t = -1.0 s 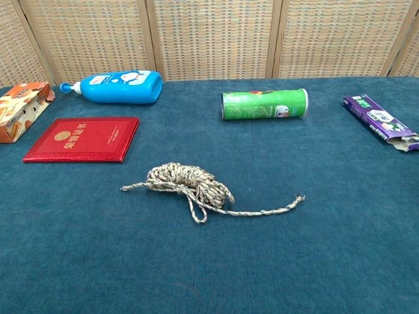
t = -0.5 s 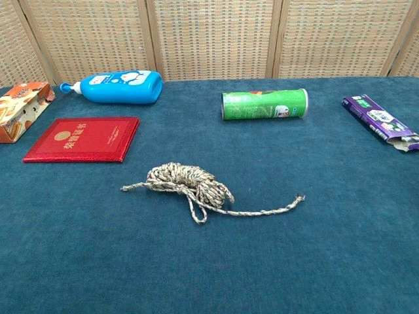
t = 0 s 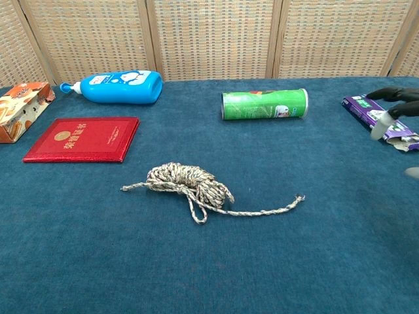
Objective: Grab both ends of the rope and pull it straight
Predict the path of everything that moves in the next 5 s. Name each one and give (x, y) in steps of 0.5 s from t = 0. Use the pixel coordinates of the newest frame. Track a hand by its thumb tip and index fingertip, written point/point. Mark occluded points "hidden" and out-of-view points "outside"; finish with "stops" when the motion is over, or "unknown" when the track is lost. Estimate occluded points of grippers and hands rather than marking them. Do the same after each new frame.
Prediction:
left robot hand: outside outside outside outside outside outside (75, 182)/(91, 144) (102, 193)/(111, 166) (118, 197)/(123, 180) (126, 198)/(129, 189) (128, 198)/(131, 191)
right robot hand: (407, 172)/(375, 137) (318, 205)/(297, 183) (300, 215)/(284, 198) (291, 218)/(282, 208) (289, 217)/(285, 211) (288, 215)/(285, 210) (295, 213)/(292, 208) (293, 215)/(290, 211) stops

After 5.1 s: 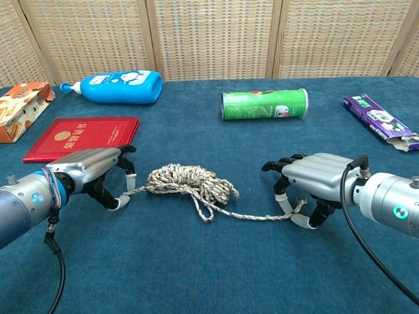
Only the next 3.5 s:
bundled beige braided rope: (198, 189) (198, 189) (195, 188) (193, 180) (193, 176) (196, 177) (200, 181) (201, 181)
left robot hand: (128, 198)/(131, 191) (129, 198)/(129, 192) (124, 189)/(124, 183) (86, 159)/(85, 153) (47, 143)/(46, 138) (23, 143)/(23, 132) (15, 155)/(26, 119) outside
right robot hand: (293, 218)/(289, 213) (293, 218)/(289, 213) (293, 214)/(289, 209) (312, 197)/(309, 192) (351, 179)/(348, 174) (386, 174)/(378, 164) (405, 189)/(372, 151) (411, 103)/(409, 72)

